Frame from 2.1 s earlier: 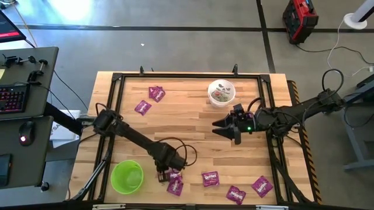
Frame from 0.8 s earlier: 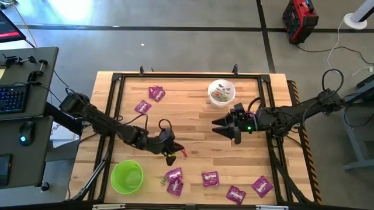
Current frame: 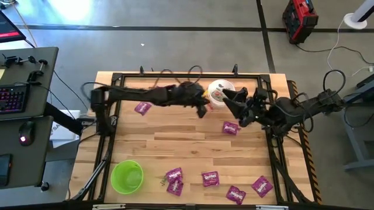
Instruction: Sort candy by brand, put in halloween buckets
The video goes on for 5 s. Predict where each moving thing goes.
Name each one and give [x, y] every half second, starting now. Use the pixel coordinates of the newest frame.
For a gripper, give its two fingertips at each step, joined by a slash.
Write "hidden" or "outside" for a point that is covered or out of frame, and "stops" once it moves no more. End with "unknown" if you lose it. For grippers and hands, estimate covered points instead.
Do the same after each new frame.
small red wrapped candy: [210, 107] [220, 90] hidden hidden [218, 92] stops
robot's left gripper: [210, 101]/[210, 101] [220, 83]/[220, 83] [217, 84]/[220, 89] [199, 104]/[201, 110] [170, 152]/[170, 159] [166, 169]/[168, 175] [165, 171]/[167, 178] [174, 176]/[175, 177] [176, 175]/[176, 175] [183, 166]/[183, 166] [163, 174]/[163, 175]
robot's right gripper: [224, 98]/[223, 90] [220, 97]/[220, 89] [218, 93]/[219, 86] [218, 93]/[218, 86] [216, 106]/[215, 97] [215, 118]/[213, 111] [215, 121]/[214, 115] [214, 125]/[214, 119] [214, 129]/[214, 123] stops

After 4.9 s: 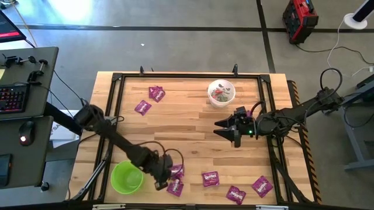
small yellow-green wrapped candy: hidden hidden hidden hidden hidden [183, 136] [191, 130] [200, 115] hidden hidden [220, 94]
robot's left gripper: [164, 173]/[164, 173] [164, 170]/[167, 177] [165, 170]/[168, 178] [165, 172]/[166, 173] [173, 142]/[173, 142] [191, 145]/[191, 145] [195, 151]/[195, 151] [203, 109]/[203, 109] [218, 86]/[218, 86] [220, 83]/[222, 86] [203, 81]/[207, 88]
robot's right gripper: [214, 131]/[215, 124] [214, 131]/[215, 124] [214, 132]/[215, 125] [214, 132]/[215, 125] [214, 132]/[215, 125] [214, 130]/[216, 124] [214, 130]/[215, 123] [223, 103]/[224, 95] [221, 88]/[225, 80] [216, 87]/[220, 79] [218, 82]/[223, 75]

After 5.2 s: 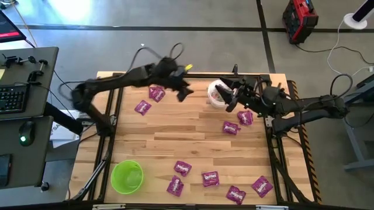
purple Skittles packet: [182, 168] [182, 168] [182, 168] hidden hidden hidden [153, 160] [133, 169] [131, 171] [134, 170] [134, 170]
robot's left gripper: [190, 86]/[193, 92] [165, 102]/[167, 107] [162, 112]/[163, 117] [158, 128]/[160, 133] [158, 130]/[160, 135] [157, 126]/[158, 131] [141, 107]/[140, 112] [143, 106]/[142, 111] [145, 107]/[144, 112] [145, 112]/[143, 118] [145, 130]/[141, 137]
robot's right gripper: [216, 86]/[220, 79] [192, 130]/[194, 123] [183, 166]/[185, 156] [181, 177]/[182, 167] [183, 168]/[185, 159] [188, 159]/[188, 158] [145, 166]/[145, 166] [134, 172]/[134, 172] [131, 173]/[131, 170] [133, 174]/[132, 164] [172, 156]/[172, 156]

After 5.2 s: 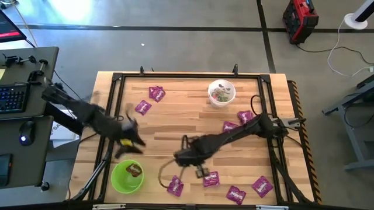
purple Skittles packet: [134, 170] hidden hidden hidden [143, 165] stops
green plastic bucket: [127, 177] [127, 177] [129, 174] [133, 172] [137, 171] stops
purple Skittles packet: [210, 178] [210, 178] [210, 178] [210, 178] [210, 178] hidden hidden hidden hidden hidden [146, 159]
robot's left gripper: [145, 147]/[143, 154] [136, 176]/[136, 176] [142, 171]/[142, 171] [151, 168]/[151, 168] [144, 170]/[144, 170] [141, 141]/[141, 141] [140, 135]/[140, 135] [140, 136]/[140, 136] [140, 135]/[140, 135] [141, 129]/[141, 129] [141, 129]/[141, 129]
robot's right gripper: [195, 161]/[195, 160] [209, 160]/[209, 160] [206, 155]/[206, 155] [205, 154]/[205, 154] [200, 155]/[200, 155] [202, 174]/[202, 171] [208, 190]/[209, 179] [208, 184]/[208, 173] [206, 176]/[207, 174] [176, 161]/[177, 160] [143, 161]/[143, 159]

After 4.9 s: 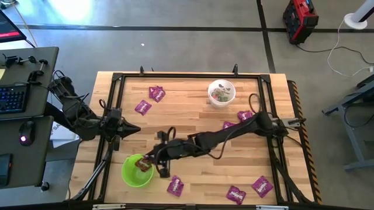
purple Skittles packet: [148, 158] [137, 165] [140, 178] stops
purple Skittles packet: [236, 195] [236, 195] [236, 195] [236, 195] [236, 195] [236, 195] [236, 195] [228, 190] [184, 168] [151, 155] [144, 167]
robot's right gripper: [146, 159]/[146, 157] [138, 168]/[138, 162] [142, 173]/[142, 160] [194, 181]/[194, 169] [234, 199]/[239, 191] [232, 190]/[238, 183] [230, 193]/[236, 185] [234, 184]/[234, 184] [186, 164]/[186, 164] [157, 152]/[157, 152] [147, 161]/[147, 161]

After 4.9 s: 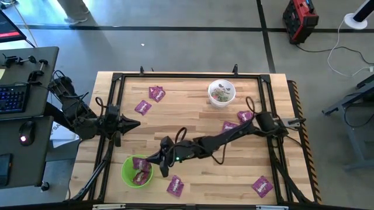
purple Skittles packet: [141, 164] [154, 178] [163, 184] [163, 184] [163, 184] [163, 184] [163, 184] [163, 184] [163, 184] [164, 183] hidden
robot's left gripper: [140, 123]/[140, 123] [140, 123]/[140, 123] [140, 126]/[140, 126] [144, 156]/[144, 156] [155, 173]/[155, 173] [169, 169]/[165, 177] [166, 175]/[163, 186] [170, 177]/[166, 188] [170, 177]/[167, 187] [170, 178]/[169, 181] [175, 162]/[175, 162]
robot's right gripper: [147, 160]/[147, 160] [146, 166]/[147, 161] [157, 169]/[157, 157] [175, 178]/[175, 167] [201, 158]/[206, 147] [224, 163]/[230, 152] [224, 170]/[229, 160] [220, 169]/[226, 159] stops

